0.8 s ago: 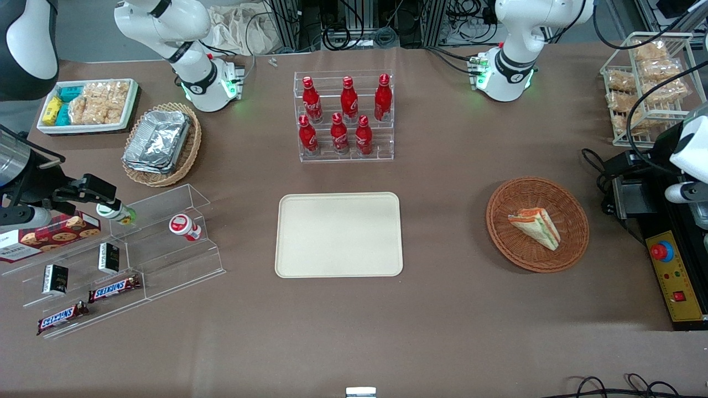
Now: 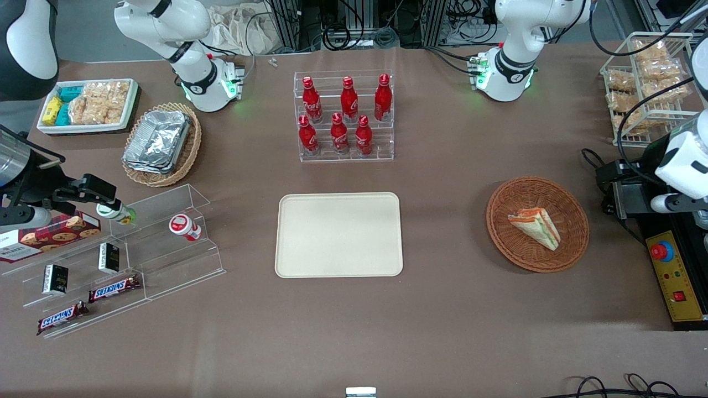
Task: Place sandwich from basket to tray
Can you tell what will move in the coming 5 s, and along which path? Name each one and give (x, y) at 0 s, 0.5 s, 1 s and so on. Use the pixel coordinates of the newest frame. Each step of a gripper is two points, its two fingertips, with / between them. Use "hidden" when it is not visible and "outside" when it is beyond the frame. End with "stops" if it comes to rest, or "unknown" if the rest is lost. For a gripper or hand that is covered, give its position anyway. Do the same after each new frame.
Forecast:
triangular sandwich: (537, 227) (537, 227) (537, 227) (537, 227) (537, 227) (543, 214) (552, 198) (540, 186) (480, 188) (425, 201) (392, 214)
gripper: (597, 183)/(641, 179) (573, 192)/(611, 186) (538, 208)/(566, 191) (535, 224)/(558, 205) (533, 232)/(553, 213) (537, 231)/(545, 220) (558, 210)/(563, 204) (543, 186)/(547, 183) (483, 183)/(488, 181) (418, 191)/(422, 190) (385, 204)/(389, 204)

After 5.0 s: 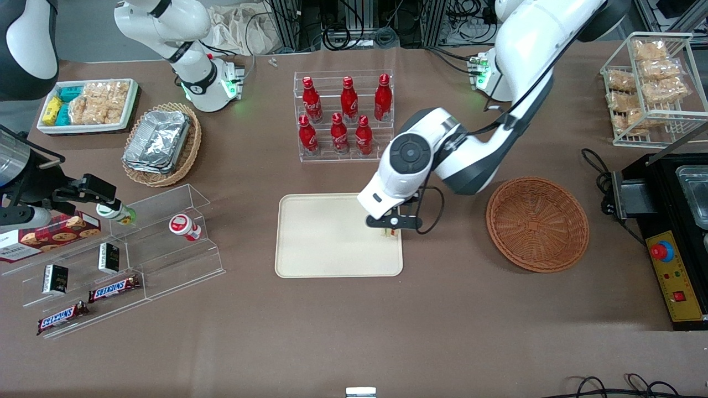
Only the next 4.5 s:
triangular sandwich: (392, 214) (385, 228) stops
gripper: (385, 204)/(389, 204) (378, 222)/(382, 222) (379, 224)/(393, 224) (414, 210)/(449, 209) (494, 187)/(536, 189) (559, 172)/(605, 169) (567, 173)/(613, 169) (586, 183)/(632, 179) (595, 191)/(640, 188) (605, 193)/(652, 189)

